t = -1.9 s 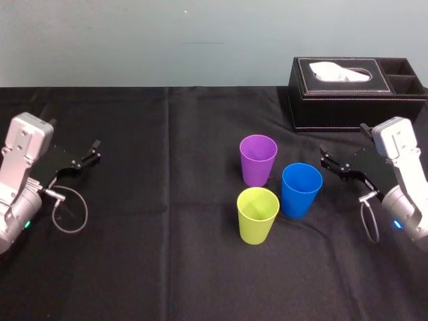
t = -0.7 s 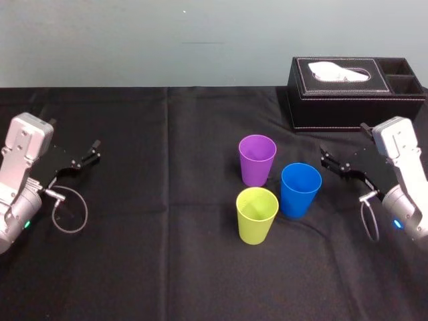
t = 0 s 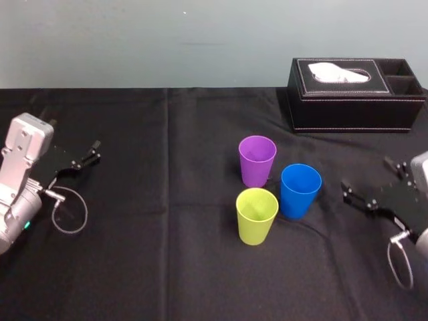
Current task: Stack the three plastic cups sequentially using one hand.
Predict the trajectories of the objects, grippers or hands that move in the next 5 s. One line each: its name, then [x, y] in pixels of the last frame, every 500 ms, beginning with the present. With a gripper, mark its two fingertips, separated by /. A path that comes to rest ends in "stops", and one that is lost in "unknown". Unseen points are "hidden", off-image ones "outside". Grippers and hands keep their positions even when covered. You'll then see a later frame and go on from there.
blue plastic cup: [300, 189] [300, 189] [300, 189] [300, 188] [298, 187] [296, 189] [296, 189] [297, 187] [302, 180] [306, 152] [293, 139]
robot's right gripper: [343, 180]/[382, 161] [319, 214]/[355, 194] [300, 211]/[334, 194] [290, 199]/[324, 182] [281, 190]/[314, 174] [276, 187]/[309, 170] [276, 184]/[310, 168] [280, 182]/[305, 169] [284, 175]/[309, 163] [286, 144]/[312, 132] [270, 121]/[294, 108]

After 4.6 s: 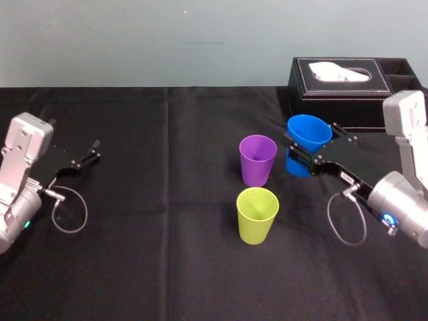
blue plastic cup: [306, 144] [288, 137] [271, 130] [258, 128] [259, 137] [260, 140] [259, 148] [258, 156] stops
robot's right gripper: [285, 136]/[310, 123] [263, 116]/[288, 103] [245, 114]/[268, 100] [238, 121]/[260, 107] [239, 132]/[261, 118] [241, 136]/[263, 123] [238, 138]/[267, 121] [257, 123]/[290, 104] [294, 152]/[329, 131] [302, 214]/[332, 186] [270, 243]/[296, 212]

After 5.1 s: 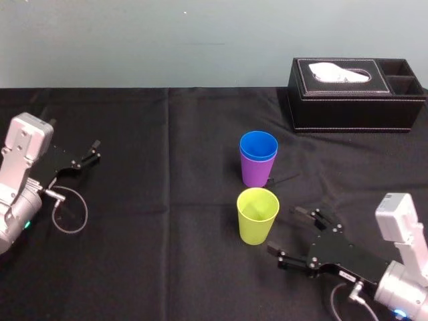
lime green plastic cup: [257, 215] [257, 215] [257, 215] [257, 214] [257, 211] [260, 187] [265, 149] [267, 124] [265, 123] [263, 129] [261, 135]
robot's right gripper: [268, 243]/[293, 213] [247, 231]/[273, 202] [236, 222]/[261, 194] [233, 221]/[258, 193] [236, 217]/[255, 195] [241, 192]/[261, 170] [251, 141]/[271, 121] [250, 119]/[271, 102] [249, 120]/[270, 103] [248, 127]/[268, 111] [243, 134]/[263, 119]

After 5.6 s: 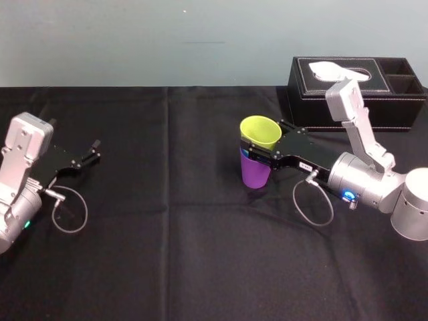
lime green plastic cup: [259, 142] [259, 144] [259, 152] stops
robot's right gripper: [241, 140]/[260, 124] [239, 142]/[263, 123] [248, 133]/[275, 112] [289, 122]/[324, 106] [308, 138]/[345, 124] [303, 143]/[340, 128] stops

